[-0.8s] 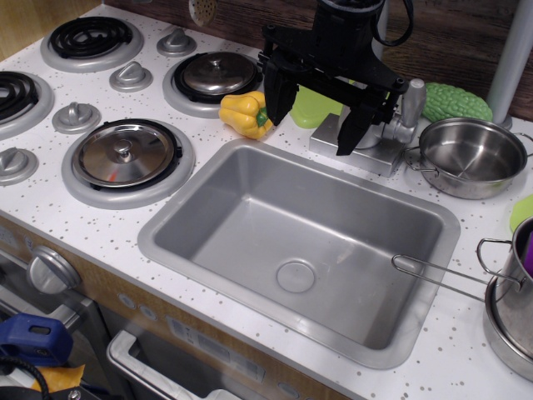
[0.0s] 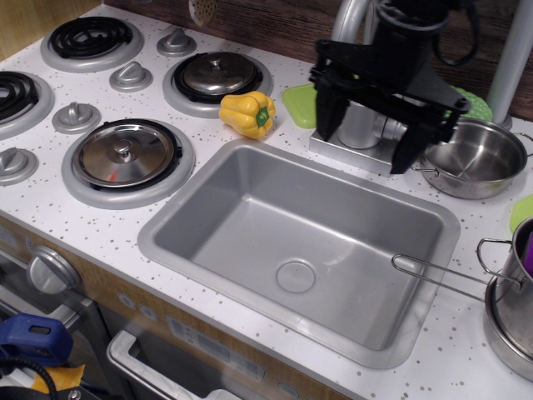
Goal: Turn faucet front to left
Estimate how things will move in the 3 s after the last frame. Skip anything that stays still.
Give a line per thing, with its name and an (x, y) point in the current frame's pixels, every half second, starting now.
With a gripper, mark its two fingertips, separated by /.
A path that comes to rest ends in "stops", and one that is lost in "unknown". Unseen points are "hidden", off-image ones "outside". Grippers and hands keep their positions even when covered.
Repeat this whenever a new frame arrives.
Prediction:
gray curved faucet spout: (355, 38) (355, 38) (346, 35) (335, 31) (332, 28) stops
black robot gripper: (325, 140)/(396, 173) (355, 123)/(423, 152) (339, 106)/(401, 137) (313, 94)/(369, 127) (294, 94)/(345, 126) (281, 77)/(328, 111) (273, 68)/(317, 102)

